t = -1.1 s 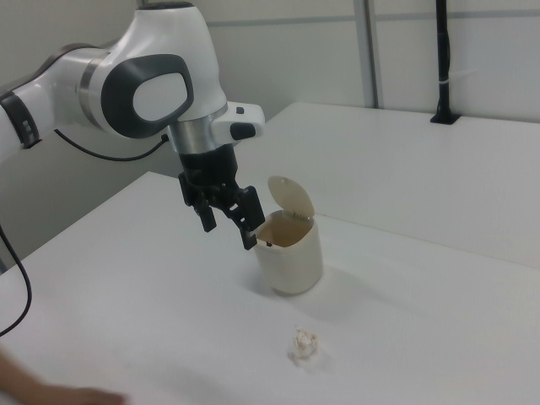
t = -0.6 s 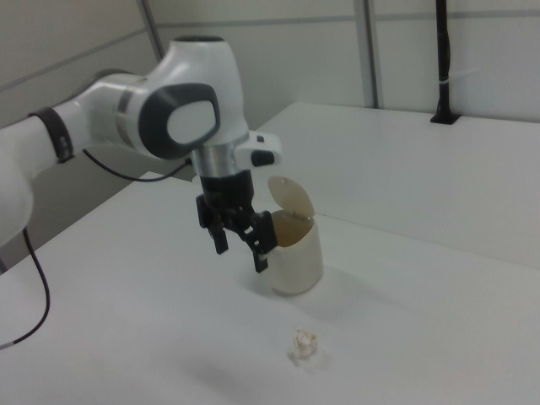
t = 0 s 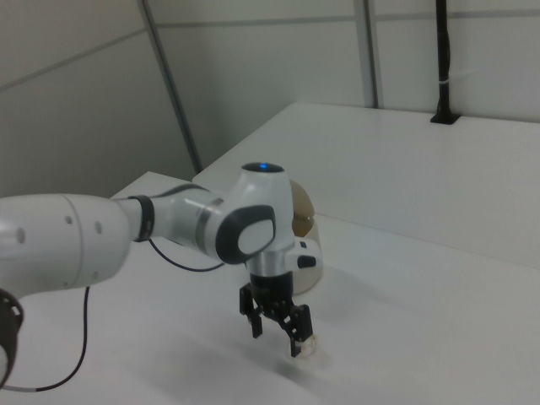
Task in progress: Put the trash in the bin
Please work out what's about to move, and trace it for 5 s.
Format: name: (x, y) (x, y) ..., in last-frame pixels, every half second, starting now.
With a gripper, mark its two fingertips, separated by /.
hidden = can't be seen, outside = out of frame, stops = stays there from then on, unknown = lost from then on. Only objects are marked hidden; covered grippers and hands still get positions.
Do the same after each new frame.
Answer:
crumpled white paper ball: (304, 344) (304, 344) (310, 322) (315, 305) hidden hidden hidden hidden hidden hidden hidden
gripper: (295, 352)/(260, 336) (316, 360)/(281, 342) (318, 354)/(296, 343) (326, 289)/(308, 282) (294, 230)/(272, 226) (296, 218)/(261, 211) (290, 232)/(252, 221) (268, 234)/(227, 224) (268, 241)/(227, 231) stops

